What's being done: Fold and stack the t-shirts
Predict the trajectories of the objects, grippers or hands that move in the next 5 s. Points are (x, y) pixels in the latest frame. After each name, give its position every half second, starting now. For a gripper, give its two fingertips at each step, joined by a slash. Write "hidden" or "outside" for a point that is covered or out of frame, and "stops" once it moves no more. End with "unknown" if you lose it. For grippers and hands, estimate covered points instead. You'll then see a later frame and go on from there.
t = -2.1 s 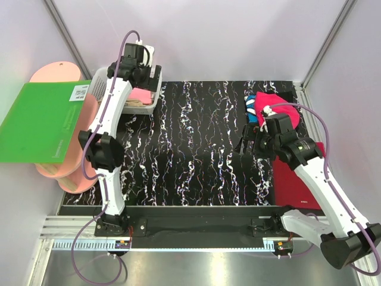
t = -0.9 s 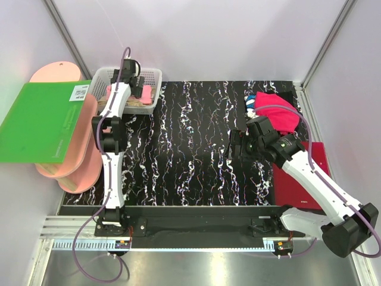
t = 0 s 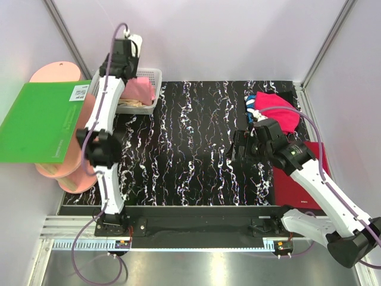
pink t-shirt: (135, 91) (151, 96) (187, 134) (221, 144) (211, 163) (196, 176) (196, 176) (196, 176) (192, 172) (177, 161) (175, 175)
robot's left gripper: (129, 71)/(129, 71) (149, 67)/(149, 67) (195, 106)/(195, 106) (226, 111)/(226, 111) (163, 150)/(176, 162) (212, 138)/(223, 154) (222, 156)/(234, 170) (231, 159)/(242, 172) (229, 160)/(229, 160) (170, 121)/(170, 121) (151, 152)/(151, 152)
robot's right gripper: (227, 155)/(246, 158) (232, 159)/(252, 161) (237, 156)/(257, 159) (239, 153)/(259, 156) (237, 156)/(258, 159) (253, 144)/(274, 150) (249, 153)/(269, 158) (243, 155)/(262, 159) (244, 156)/(263, 159) (240, 159)/(260, 162) (216, 164)/(233, 166)

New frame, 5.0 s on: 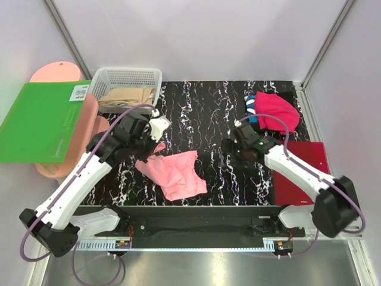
pink t-shirt: (175, 175) (174, 174) (174, 174) (182, 164) (204, 136) (206, 166) (214, 182) (211, 170) stops
robot's left gripper: (152, 152)/(152, 152) (139, 155)/(139, 155) (134, 154)/(134, 155) (133, 154)/(133, 154) (158, 126)/(158, 126) (147, 163)/(147, 163) (145, 161)/(145, 161) (139, 147)/(142, 152) (132, 136)/(144, 151) (136, 145)/(146, 157) (127, 148)/(139, 160)
robot's right gripper: (219, 165)/(237, 167) (195, 157)/(209, 156) (190, 155)/(201, 154) (196, 157)/(196, 157) (244, 122)/(244, 122) (252, 144)/(252, 144) (243, 148)/(243, 148) (237, 130)/(252, 135) (242, 148)/(252, 151) (237, 156)/(244, 160) (235, 158)/(239, 160)

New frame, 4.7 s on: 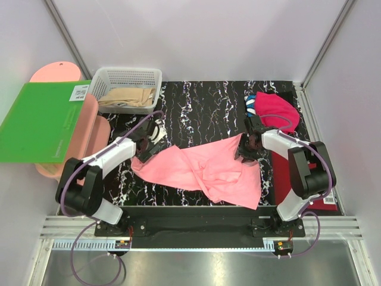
pink t-shirt: (210, 170) (209, 170) (208, 169) (208, 169) (208, 169) (199, 157) (195, 143) (201, 116) (200, 133) (201, 159) (196, 178)
robot's left gripper: (130, 145)/(141, 157) (127, 152)/(138, 164) (137, 150)/(142, 154) (138, 153)/(142, 156) (140, 155)/(140, 155) (127, 121)/(127, 121) (109, 139)/(109, 139) (110, 94)/(110, 94) (123, 146)/(123, 146) (116, 140)/(116, 140) (86, 138)/(86, 138)
robot's right gripper: (235, 158)/(242, 161) (236, 159)/(236, 159) (236, 159)/(236, 159) (237, 160)/(237, 160) (237, 159)/(237, 159) (242, 131)/(242, 131) (262, 138)/(262, 138) (260, 116)/(260, 116) (254, 148)/(254, 148) (264, 147)/(264, 147) (280, 165)/(280, 165)

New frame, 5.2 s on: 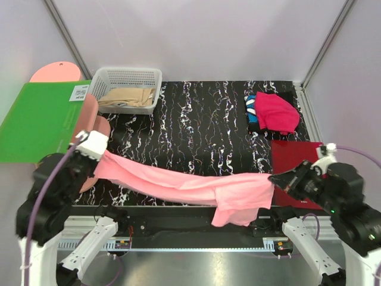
robot's left gripper: (94, 146)/(94, 146) (134, 148)/(134, 148) (127, 134)/(140, 148) (129, 149)/(144, 163) (131, 164)/(144, 175) (128, 165)/(135, 169) (133, 166)/(133, 166) (133, 153)/(133, 153) (133, 155)/(133, 155) stops
robot's right gripper: (270, 176)/(270, 176) (251, 154)/(251, 154) (248, 146)/(248, 146) (246, 148)/(246, 148) (246, 147)/(246, 147) (247, 151)/(247, 151) (248, 151)/(248, 151) (243, 150)/(257, 156) (245, 164)/(255, 169) (242, 169)/(252, 175) (248, 166)/(257, 171)

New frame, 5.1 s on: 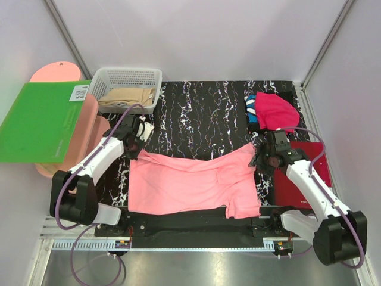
pink t-shirt: (195, 184) (195, 183) (195, 183) (195, 182) (195, 182) (195, 182) (195, 182) (195, 182) (193, 176) (193, 171) (198, 177)
robot's left gripper: (133, 157)/(133, 157) (133, 157)/(133, 157) (132, 157)/(132, 157) (131, 158)/(131, 158) (131, 158)/(131, 158) (131, 158)/(131, 158) (131, 158)/(131, 158) (131, 157)/(131, 157) (124, 135)/(124, 135) (98, 125)/(98, 125) (61, 127)/(61, 127)
robot's right gripper: (249, 165)/(258, 170) (248, 172)/(259, 179) (247, 165)/(258, 170) (248, 161)/(261, 168) (254, 167)/(262, 172) (252, 171)/(260, 176) (252, 169)/(255, 171) (252, 170)/(252, 170) (261, 128)/(261, 128) (292, 126)/(292, 126) (345, 149)/(345, 149)

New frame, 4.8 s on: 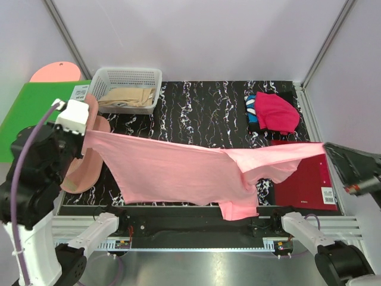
pink t-shirt: (196, 172) (201, 188) (193, 173) (187, 165) (182, 161) (180, 165) (179, 176) stops
robot's left gripper: (76, 129)/(76, 129) (84, 136)/(84, 136) (119, 129)/(119, 129) (119, 117)/(119, 117) (114, 113)/(114, 113) (111, 124)/(111, 124) (112, 140)/(112, 140) (110, 144)/(120, 153) (128, 132)/(136, 139) (129, 136)/(135, 141) (121, 144)/(127, 148)
robot's right gripper: (327, 140)/(327, 140) (306, 136)/(306, 136) (266, 110)/(266, 110) (258, 103)/(258, 103) (253, 103)/(253, 103) (253, 112)/(253, 112) (251, 145)/(251, 145) (247, 150)/(250, 152) (233, 151)/(233, 151) (232, 149)/(232, 149) (240, 149)/(240, 149)

